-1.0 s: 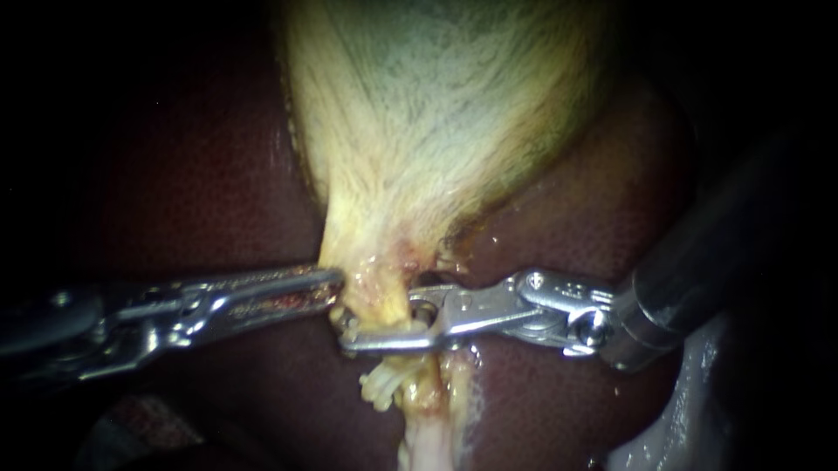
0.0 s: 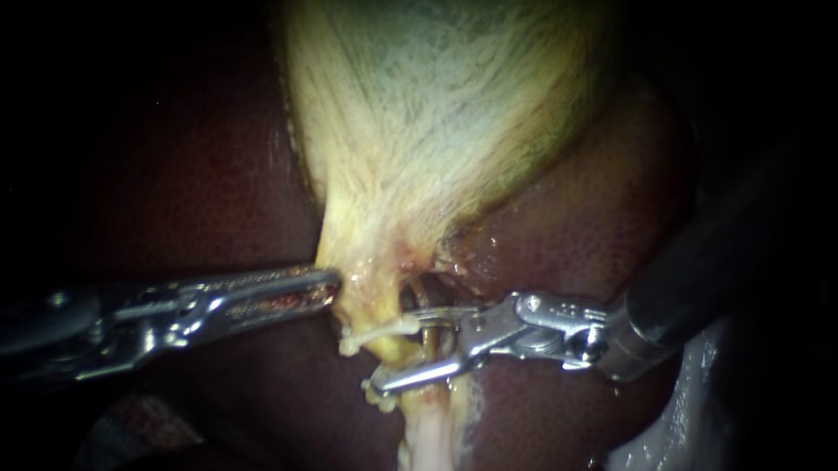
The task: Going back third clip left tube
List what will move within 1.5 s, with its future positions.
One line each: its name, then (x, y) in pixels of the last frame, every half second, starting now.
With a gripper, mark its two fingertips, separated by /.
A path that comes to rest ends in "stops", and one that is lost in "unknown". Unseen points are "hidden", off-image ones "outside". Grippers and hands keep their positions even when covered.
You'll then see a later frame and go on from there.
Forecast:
white surgical clip: (380, 332) (380, 332) (380, 331) (403, 328)
left gripper: (339, 276)/(335, 294) (339, 276)/(335, 293) (339, 272)/(335, 289) (376, 272)/(371, 289)
right gripper: (371, 319)/(375, 387) (436, 289)/(443, 358) (495, 266)/(503, 344) (498, 266)/(505, 344)

